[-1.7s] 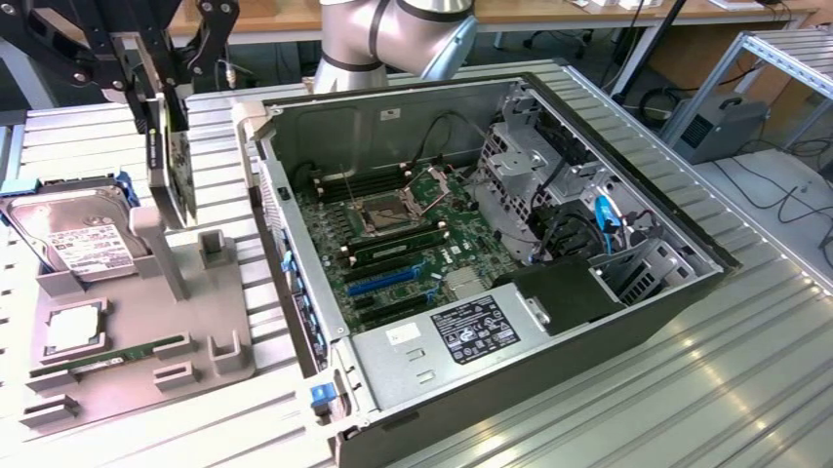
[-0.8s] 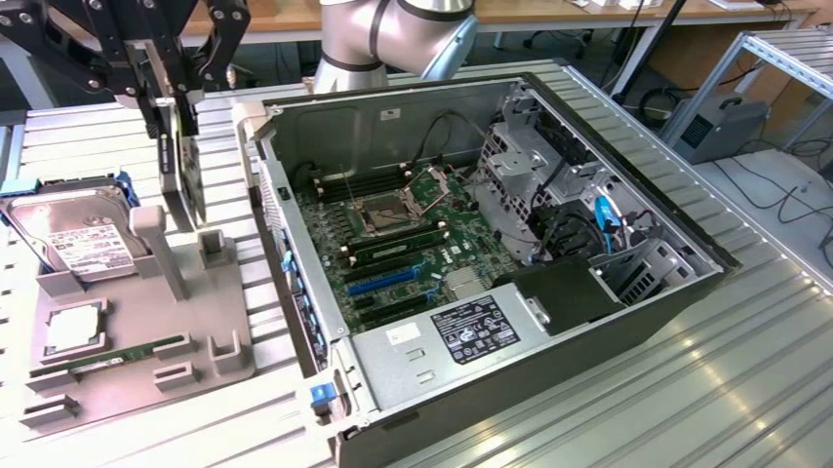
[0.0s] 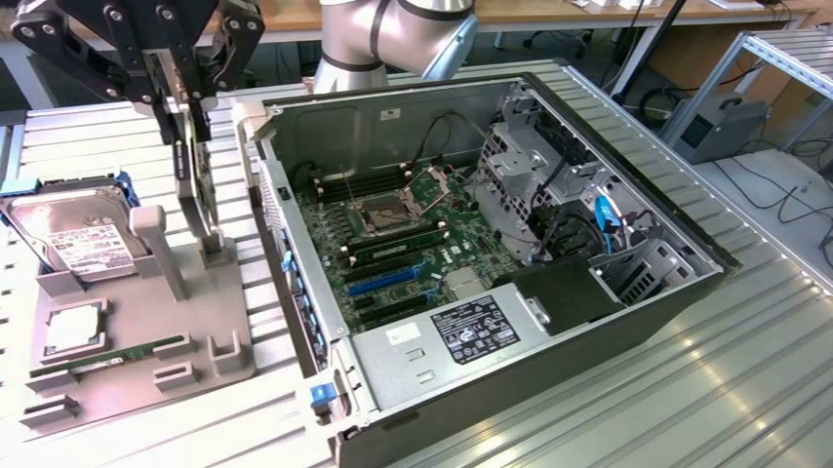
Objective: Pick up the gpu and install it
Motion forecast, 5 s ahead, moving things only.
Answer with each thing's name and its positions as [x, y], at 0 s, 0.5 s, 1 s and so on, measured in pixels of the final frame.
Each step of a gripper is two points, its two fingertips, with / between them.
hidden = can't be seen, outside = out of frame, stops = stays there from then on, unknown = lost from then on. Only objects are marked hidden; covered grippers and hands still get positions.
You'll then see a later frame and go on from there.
graphics card: [194, 166] [205, 166] [214, 166] [221, 165] [228, 164] [233, 162] [240, 162] [246, 161] [251, 161] [255, 161] [259, 161]
gripper: [202, 135]/[178, 137] [212, 136]/[187, 138] [224, 135]/[201, 137] [231, 134]/[208, 137] [236, 134]/[213, 137] [241, 134]/[218, 136] [248, 133]/[225, 136] [252, 133]/[229, 136] [256, 133]/[234, 136] [260, 133]/[238, 135] [264, 133]/[242, 135]

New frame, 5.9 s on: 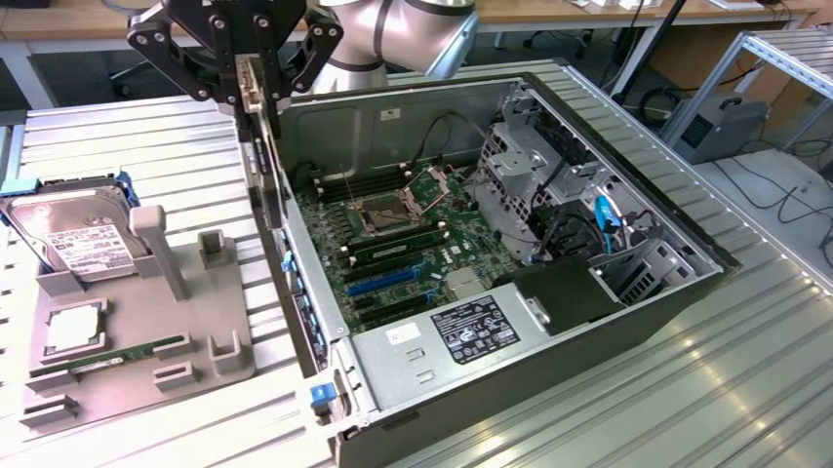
graphics card: [267, 160] [272, 160] [277, 159] [283, 159] [288, 159] [299, 159] [311, 159] [320, 160] [324, 162] [328, 163] [332, 164]
gripper: [272, 132]/[250, 135] [276, 132]/[254, 135] [281, 132]/[259, 134] [285, 132]/[263, 134] [293, 131]/[272, 134] [300, 131]/[279, 133] [319, 132]/[299, 135] [324, 133]/[304, 135] [329, 135]/[309, 137] [332, 137]/[312, 139] [336, 138]/[317, 141]

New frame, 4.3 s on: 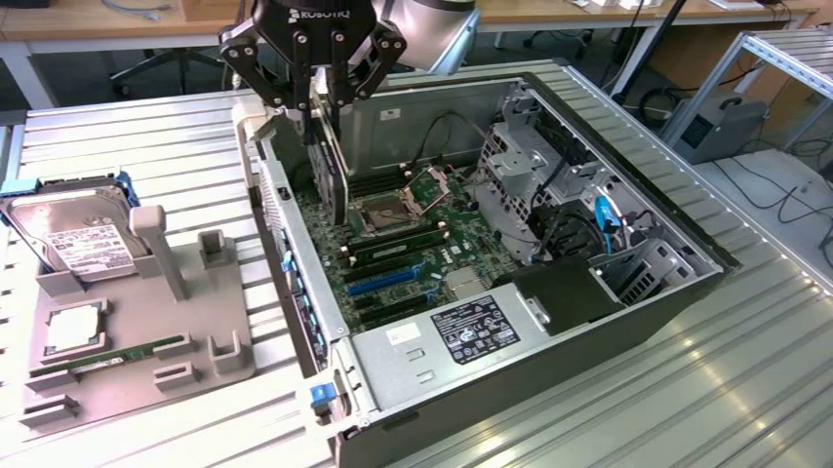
graphics card: [327, 162] [331, 163] [335, 164] [340, 165] [345, 166] [350, 167] [356, 167] [362, 168] [367, 168] [372, 169] [379, 169]
gripper: [330, 136]/[311, 138] [334, 138]/[315, 140] [339, 140]/[320, 142] [343, 141]/[324, 143] [347, 142]/[328, 144] [351, 143]/[333, 145] [356, 144]/[338, 146] [361, 144]/[343, 146] [368, 145]/[350, 147] [372, 145]/[355, 147] [378, 145]/[361, 148]

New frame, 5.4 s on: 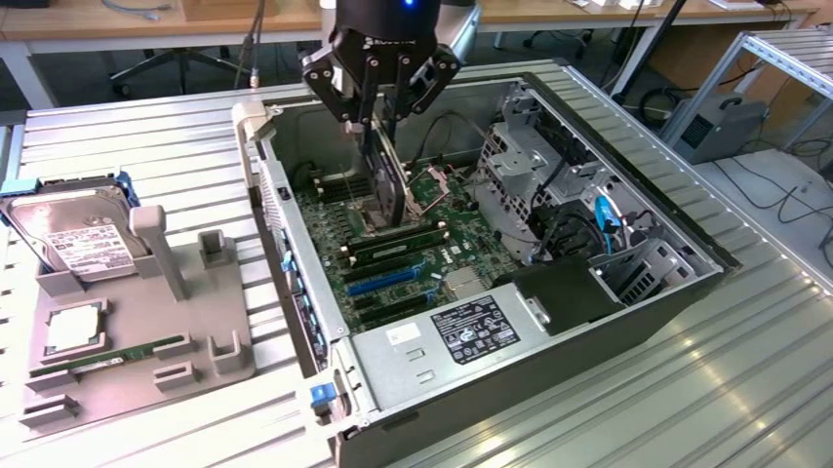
graphics card: [385, 169] [390, 169] [394, 169] [399, 169] [404, 170] [409, 170] [413, 171] [418, 171] [423, 171] [427, 172] [433, 172]
gripper: [385, 146]/[368, 148] [390, 146]/[373, 148] [394, 146]/[378, 148] [399, 146]/[383, 149] [404, 147]/[387, 149] [408, 147]/[391, 149] [412, 147]/[396, 150] [415, 148]/[399, 150] [419, 148]/[404, 150] [425, 149]/[409, 151] [431, 149]/[415, 152]

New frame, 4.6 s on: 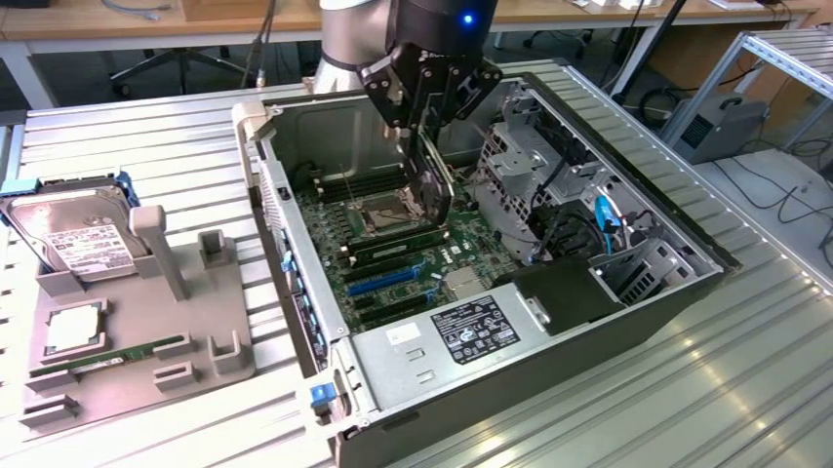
graphics card: [428, 172] [434, 172] [439, 172] [445, 172] [449, 172] [450, 173] [452, 174] [453, 175] stops
gripper: [426, 149]/[410, 151] [432, 149]/[416, 152] [436, 150]/[421, 152] [441, 150]/[426, 152] [445, 151]/[431, 153] [448, 152]/[433, 154] [449, 153]/[434, 155] [451, 154]/[436, 156] stops

